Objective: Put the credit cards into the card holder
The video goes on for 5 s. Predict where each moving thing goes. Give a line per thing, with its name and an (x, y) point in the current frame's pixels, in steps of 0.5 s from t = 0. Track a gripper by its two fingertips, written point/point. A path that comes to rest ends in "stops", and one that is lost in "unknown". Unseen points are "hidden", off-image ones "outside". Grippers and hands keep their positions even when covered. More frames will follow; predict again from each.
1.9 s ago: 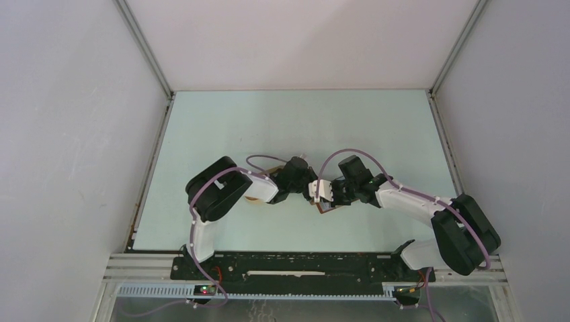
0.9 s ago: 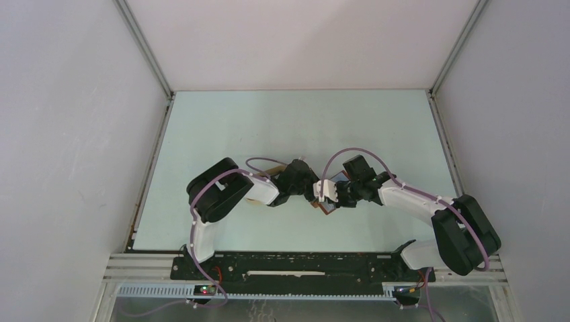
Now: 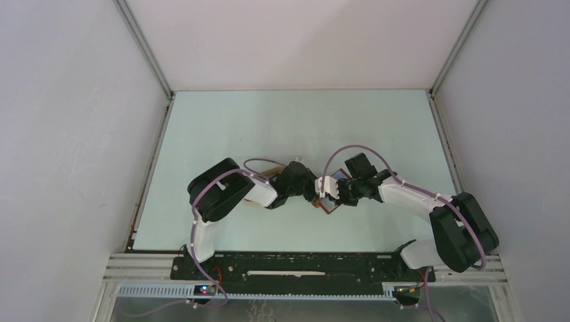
robot's right gripper: (336, 201)/(336, 201) (340, 200)/(340, 200) (344, 197)/(344, 197) (350, 172)/(351, 171) (352, 182)/(353, 181) (353, 182)/(354, 181) (353, 182)/(354, 182) (353, 182)/(354, 182) (353, 183)/(354, 182) (354, 176)/(356, 175) (348, 193)/(348, 193)

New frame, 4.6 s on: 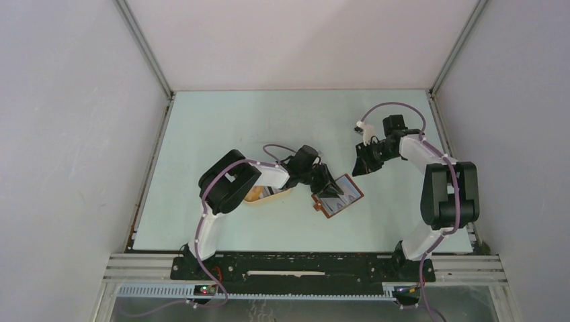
robot's left gripper: (339, 195)/(342, 193) (339, 195)/(342, 192) (339, 195)/(342, 192) (339, 195)/(342, 192) (336, 195)/(340, 192) (332, 189)/(337, 186) (301, 154)/(308, 155) (241, 152)/(264, 152) (256, 167)/(276, 164) (265, 170)/(283, 167) (266, 170)/(285, 167)
robot's right gripper: (353, 174)/(355, 173) (343, 202)/(343, 202) (334, 201)/(334, 201) (339, 198)/(339, 198) (344, 196)/(344, 196) (352, 184)/(352, 184) (349, 166)/(353, 162) (347, 176)/(357, 169) (344, 187)/(352, 183) (345, 191)/(351, 188) (345, 192)/(349, 190)

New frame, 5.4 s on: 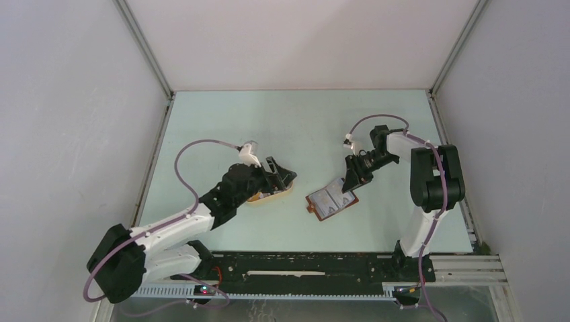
robot's left gripper: (278, 175)/(294, 173) (303, 178)/(314, 176) (316, 188)/(327, 186) (321, 195)/(333, 190) (324, 193)/(336, 188) (323, 195)/(336, 190) (323, 193)/(333, 188) stops

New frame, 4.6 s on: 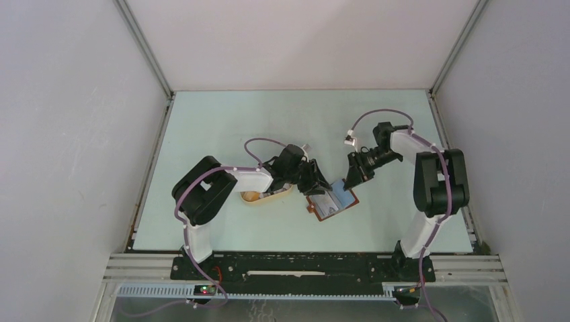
robot's left gripper: (325, 192)/(331, 189) (325, 192)/(331, 189) (325, 192)/(331, 189) (325, 192)/(331, 189) (325, 193)/(331, 190) (318, 186)/(326, 183) (280, 167)/(293, 165) (236, 168)/(255, 164) (233, 191)/(248, 182) (235, 194)/(245, 186) (240, 196)/(246, 191)
robot's right gripper: (344, 189)/(346, 188) (341, 202)/(345, 196) (342, 202)/(347, 197) (347, 195)/(352, 190) (340, 194)/(343, 192) (331, 204)/(332, 204) (326, 208)/(327, 207) (310, 167)/(315, 149) (270, 188)/(280, 184) (259, 185)/(270, 184) (256, 186)/(267, 186)

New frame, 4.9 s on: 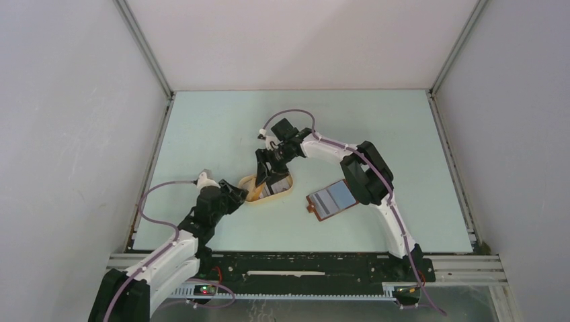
robot's right gripper: (257, 186)/(267, 185) (254, 185)/(261, 185) (251, 188)/(257, 189) (254, 185)/(259, 186) (258, 183)/(262, 184) (261, 180)/(264, 181) (253, 190)/(257, 191) (256, 187)/(259, 187) (261, 184)/(264, 185) (266, 185)/(269, 186) (268, 186)/(270, 186)

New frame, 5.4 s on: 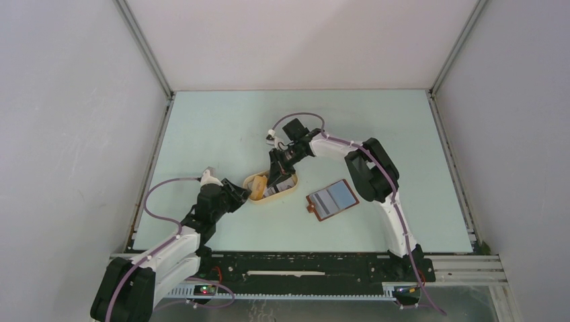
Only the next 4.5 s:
white credit card: (270, 188) (271, 183) (276, 171) (294, 169) (312, 190) (314, 195) (316, 191) (319, 184) (323, 181) (327, 178)
robot's left gripper: (245, 194)/(249, 190) (244, 192)/(249, 189) (243, 189)/(254, 181) (256, 172)/(268, 172) (300, 178)/(307, 191) (314, 188)/(316, 194) (317, 190)/(317, 190) (321, 173)/(321, 173) (326, 175)/(326, 175) (327, 175)/(327, 175)
robot's right gripper: (269, 185)/(269, 185) (274, 183)/(274, 183) (286, 167)/(286, 167) (307, 171)/(307, 171) (324, 189)/(324, 189) (326, 192)/(326, 192) (333, 188)/(331, 179) (341, 172)/(341, 169) (335, 164)/(334, 164) (331, 168)/(331, 168)

